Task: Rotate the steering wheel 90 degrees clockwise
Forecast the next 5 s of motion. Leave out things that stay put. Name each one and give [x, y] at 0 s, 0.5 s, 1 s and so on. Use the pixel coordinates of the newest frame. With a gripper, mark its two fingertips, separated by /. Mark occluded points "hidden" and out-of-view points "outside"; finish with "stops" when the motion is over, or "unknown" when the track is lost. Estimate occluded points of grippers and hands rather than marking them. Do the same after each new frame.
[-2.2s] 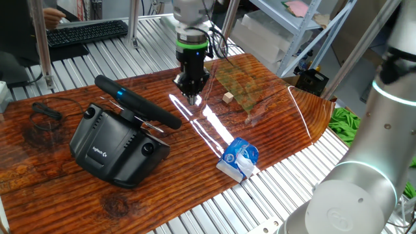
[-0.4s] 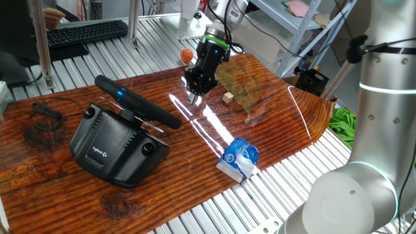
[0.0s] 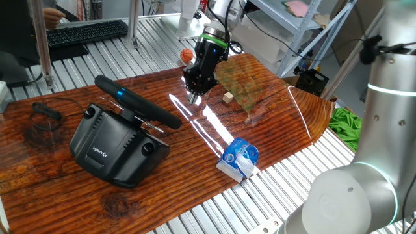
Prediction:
gripper: [189, 106]/[189, 106] [190, 106]/[190, 106] [190, 106]/[190, 106] [190, 107]/[190, 107] [190, 107]/[190, 107] [190, 106]/[190, 106] [190, 107]/[190, 107] [189, 108]/[189, 108] [184, 110]/[184, 110] [180, 108]/[180, 108] [173, 104]/[173, 104]

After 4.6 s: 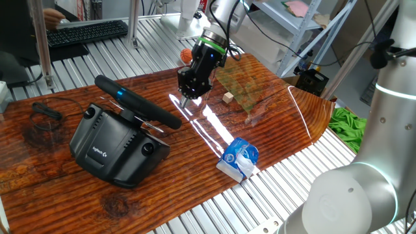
gripper: [181, 109]/[181, 109] [174, 104]/[174, 104] [167, 106]/[167, 106] [162, 108]/[162, 108] [161, 107]/[161, 107] [161, 106]/[161, 106] [162, 106]/[162, 106] [162, 106]/[162, 106] [162, 106]/[162, 106] [159, 107]/[159, 107] [146, 107]/[146, 107]

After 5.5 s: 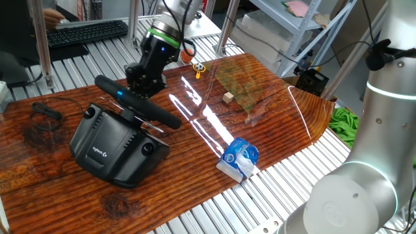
gripper: [131, 109]/[131, 109] [122, 106]/[122, 106] [118, 104]/[118, 104] [114, 100]/[114, 100] [112, 97]/[112, 97] [112, 98]/[112, 98] [111, 100]/[111, 100] [111, 102]/[111, 102] [112, 100]/[112, 100] stops

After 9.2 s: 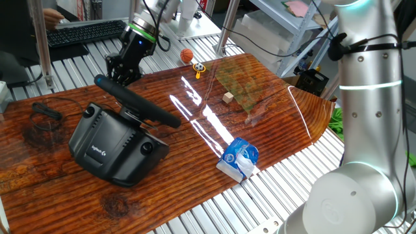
gripper: [108, 95]/[108, 95] [109, 95]/[109, 95] [109, 94]/[109, 94] [108, 93]/[108, 93] [101, 92]/[101, 92] [100, 89]/[100, 89] [105, 89]/[105, 89] [111, 92]/[111, 92] [113, 92]/[113, 92] [113, 91]/[113, 91] [109, 93]/[109, 93]

